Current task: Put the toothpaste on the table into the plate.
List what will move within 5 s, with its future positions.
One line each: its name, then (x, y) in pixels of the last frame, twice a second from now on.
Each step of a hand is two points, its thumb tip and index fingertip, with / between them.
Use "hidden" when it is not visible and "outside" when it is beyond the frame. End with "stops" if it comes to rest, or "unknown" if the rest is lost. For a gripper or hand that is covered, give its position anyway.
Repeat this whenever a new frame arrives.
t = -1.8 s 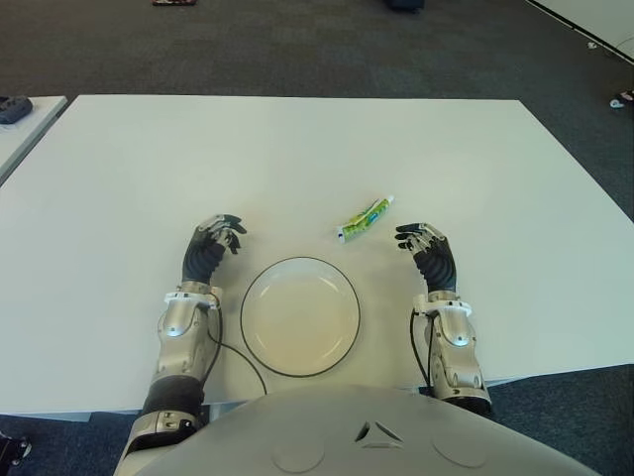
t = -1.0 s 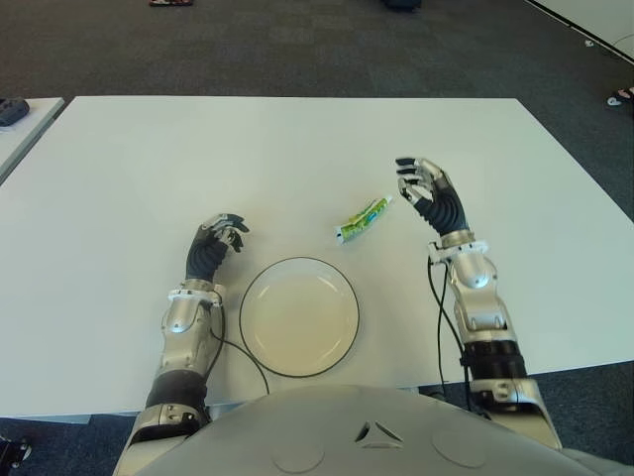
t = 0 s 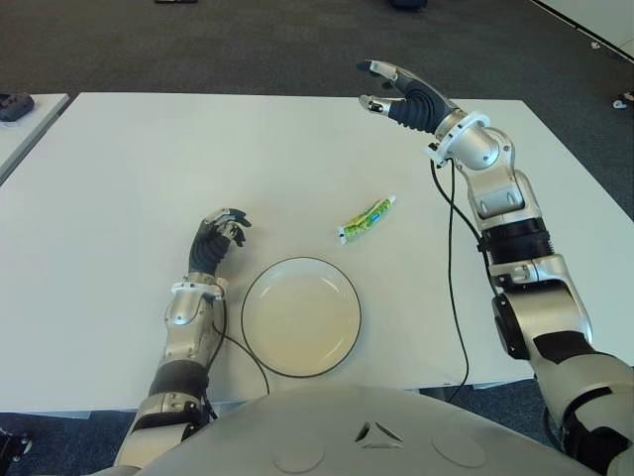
left robot hand: (235, 231)/(251, 225) (236, 232)/(253, 226) (237, 232)/(253, 227) (237, 232)/(253, 227) (237, 232)/(253, 227) (236, 233)/(252, 228) (232, 235)/(249, 229) (230, 236)/(246, 231) (227, 238)/(244, 232) stops
right robot hand: (361, 99)/(358, 66) (374, 111)/(371, 79) (388, 148)/(377, 118) (396, 179)/(381, 151) (394, 198)/(381, 171) (386, 201)/(376, 177) (376, 197)/(369, 174) (373, 196)/(367, 175) (378, 193)/(370, 174) (384, 190)/(374, 171) (383, 197)/(372, 178)

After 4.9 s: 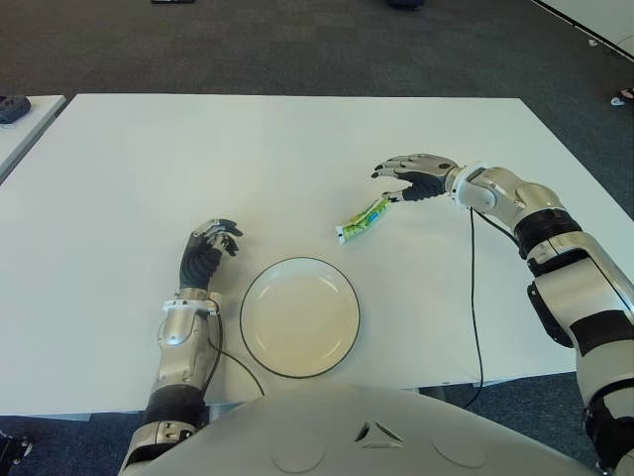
left robot hand: (225, 240)/(242, 234) (226, 240)/(243, 234) (225, 240)/(243, 234) (223, 240)/(241, 234) (223, 239)/(241, 233) (224, 237)/(242, 231) (224, 237)/(242, 231) (224, 236)/(242, 231) (223, 233)/(241, 228) (224, 229)/(241, 224) (224, 226)/(241, 221)
right robot hand: (382, 195)/(371, 177) (386, 203)/(375, 182) (388, 203)/(376, 180) (389, 197)/(376, 172) (392, 192)/(380, 168) (395, 188)/(384, 165) (396, 192)/(384, 171) (398, 205)/(386, 185) (396, 205)/(385, 184) (391, 195)/(383, 171) (382, 188)/(375, 162)

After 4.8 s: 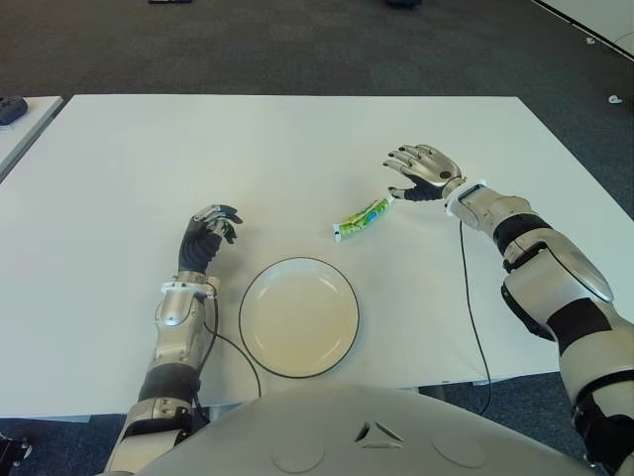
right robot hand: (388, 189)/(382, 164) (373, 186)/(365, 160) (358, 182)/(348, 157) (343, 178)/(331, 154) (352, 187)/(341, 165) (369, 199)/(359, 178) (380, 219)/(369, 197) (384, 229)/(371, 205) (382, 230)/(367, 207) (376, 229)/(362, 207) (369, 228)/(355, 206)

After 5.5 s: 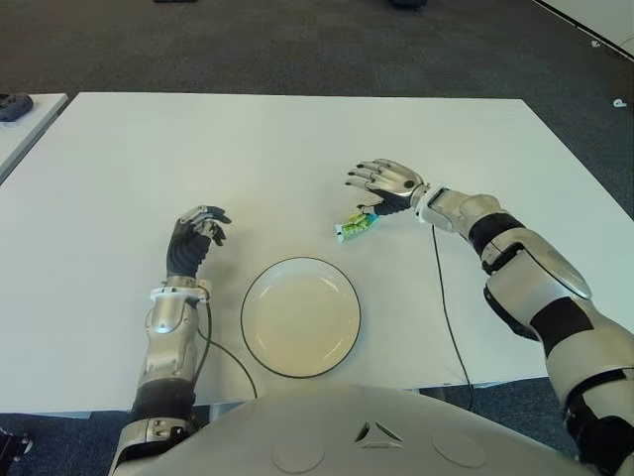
right robot hand: (357, 207)/(346, 183) (360, 206)/(349, 183) (365, 210)/(353, 188) (371, 219)/(357, 195) (376, 224)/(361, 202) (377, 229)/(363, 208) (379, 234)/(366, 213) (380, 234)/(366, 213) (381, 233)/(367, 213) (381, 228)/(371, 210) (381, 223)/(373, 207)

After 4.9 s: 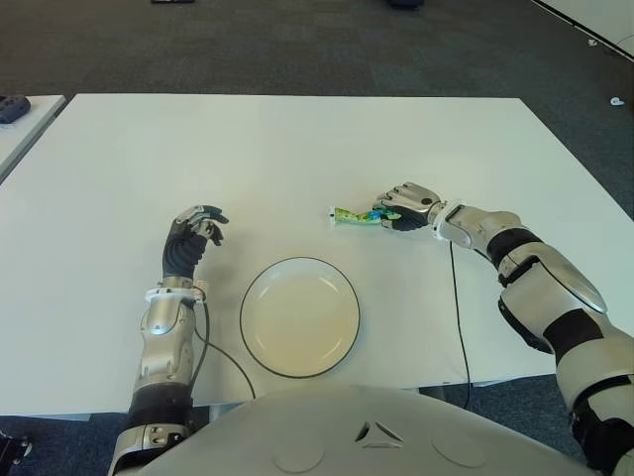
green toothpaste tube: (366, 217) (369, 215) (377, 216) (378, 212) (374, 201) (370, 193) stops
right robot hand: (381, 223)/(373, 207) (381, 224)/(374, 206) (381, 225)/(378, 206) (381, 220)/(378, 202) (379, 202)/(374, 186) (376, 187)/(371, 172) (373, 181)/(369, 164) (371, 184)/(364, 164) (367, 195)/(353, 168) (364, 194)/(354, 170) (363, 193)/(357, 173)

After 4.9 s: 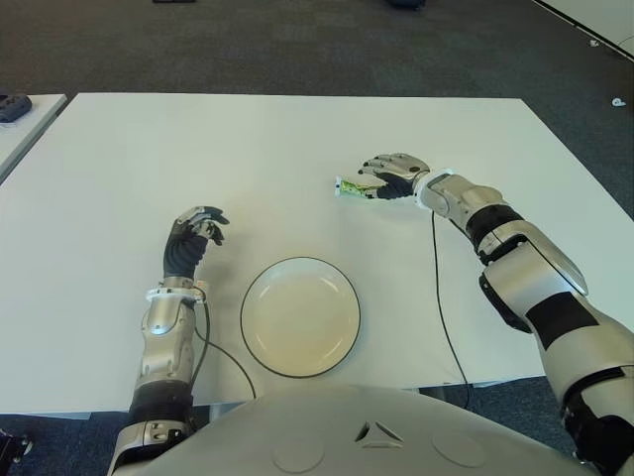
left robot hand: (211, 228)/(229, 222) (211, 227)/(229, 221) (210, 229)/(228, 224) (207, 231)/(225, 226) (202, 234)/(220, 228) (198, 236)/(217, 230) stops
right robot hand: (364, 192)/(358, 173) (361, 197)/(356, 176) (356, 199)/(352, 177) (350, 200)/(346, 177) (343, 201)/(341, 177) (341, 202)/(340, 178) (338, 203)/(338, 176) (336, 202)/(337, 174) (339, 200)/(340, 172) (351, 199)/(351, 170) (367, 202)/(368, 171)

